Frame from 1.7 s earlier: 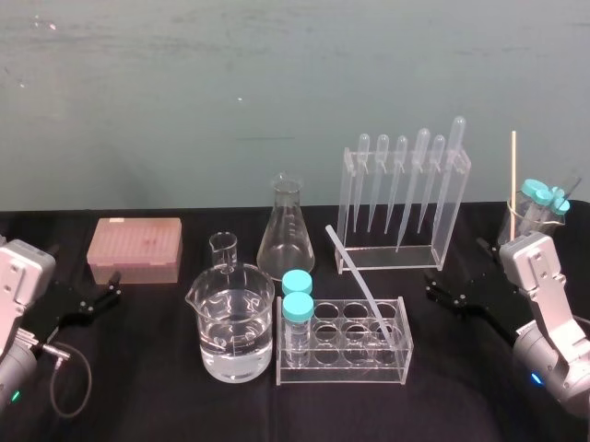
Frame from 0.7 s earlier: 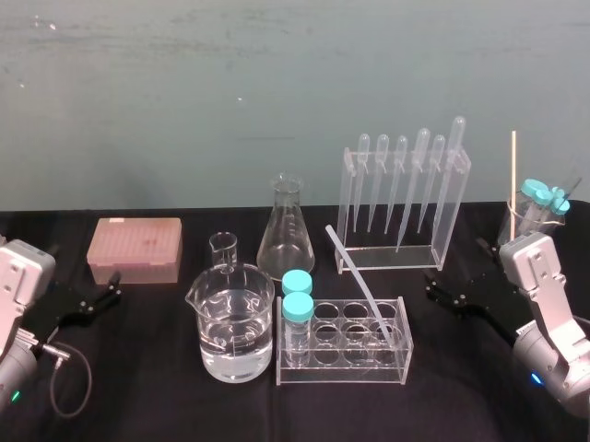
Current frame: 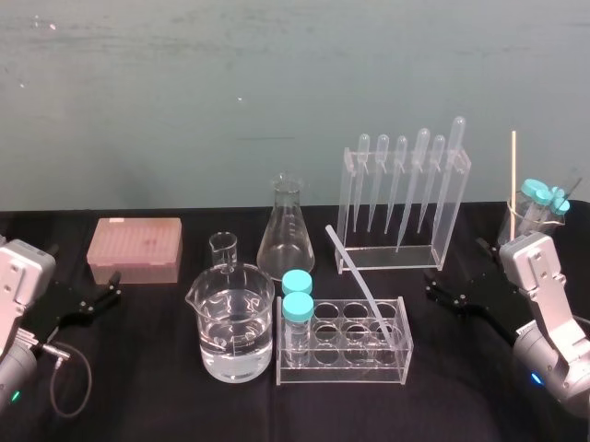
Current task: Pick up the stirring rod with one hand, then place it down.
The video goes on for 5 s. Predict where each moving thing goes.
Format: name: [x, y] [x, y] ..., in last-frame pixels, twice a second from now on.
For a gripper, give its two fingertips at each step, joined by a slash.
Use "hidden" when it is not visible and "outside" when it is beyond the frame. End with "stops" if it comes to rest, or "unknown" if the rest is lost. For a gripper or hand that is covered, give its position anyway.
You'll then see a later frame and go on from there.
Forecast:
translucent stirring rod: [365, 291] [365, 291] [365, 291] [365, 291] [365, 291] [365, 291] [365, 291] [365, 290] [365, 288] [364, 281] [370, 236]
robot's right gripper: [428, 270]/[477, 244] [444, 237]/[497, 213] [381, 192]/[432, 158] [319, 233]/[356, 200] [317, 256]/[353, 229] [318, 260]/[354, 233] [317, 260]/[354, 233] [324, 255]/[347, 238] [335, 249]/[341, 245] [337, 248]/[341, 245] [347, 195]/[351, 192]

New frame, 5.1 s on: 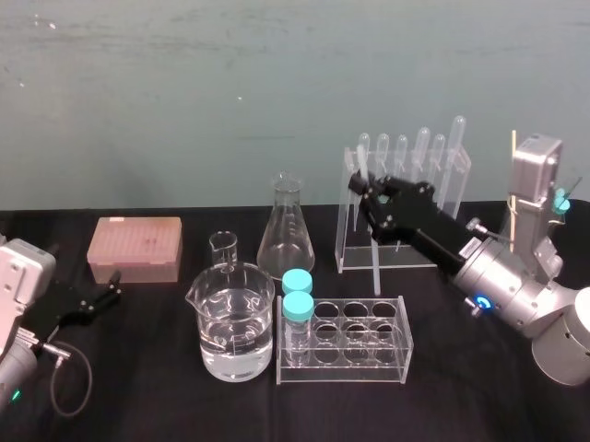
translucent stirring rod: [372, 220] [388, 213] [393, 222] stops
robot's right gripper: [354, 177]/[358, 174] [376, 175]/[380, 172] [380, 183]/[383, 180] stops

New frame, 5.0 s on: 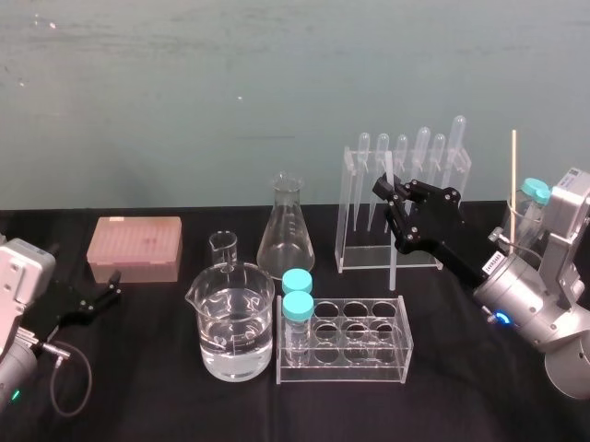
translucent stirring rod: [392, 221] [392, 221] [391, 221] [387, 225] [380, 240] [372, 264] [369, 274] [368, 280] [366, 288] stops
robot's right gripper: [379, 182]/[383, 179] [379, 182]/[383, 179] [379, 182]/[383, 179] [374, 183]/[378, 180] [365, 203]/[368, 200] [353, 229]/[356, 225] [348, 240]/[351, 237] [348, 240]/[351, 236] [341, 242]/[353, 229] [333, 251]/[359, 220] [351, 208]/[391, 170]

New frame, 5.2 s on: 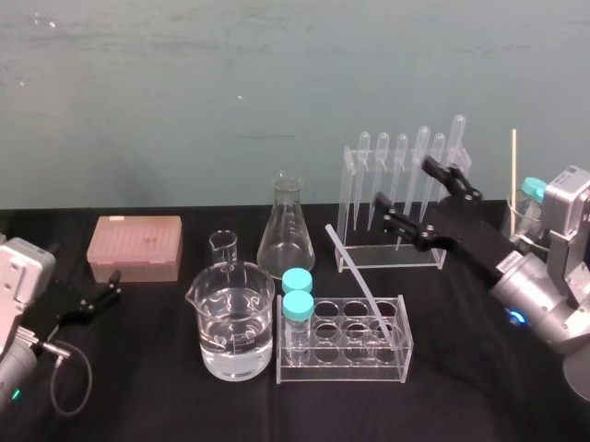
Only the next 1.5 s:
robot's right gripper: [381, 196]/[426, 166] [402, 229]/[447, 204] stops

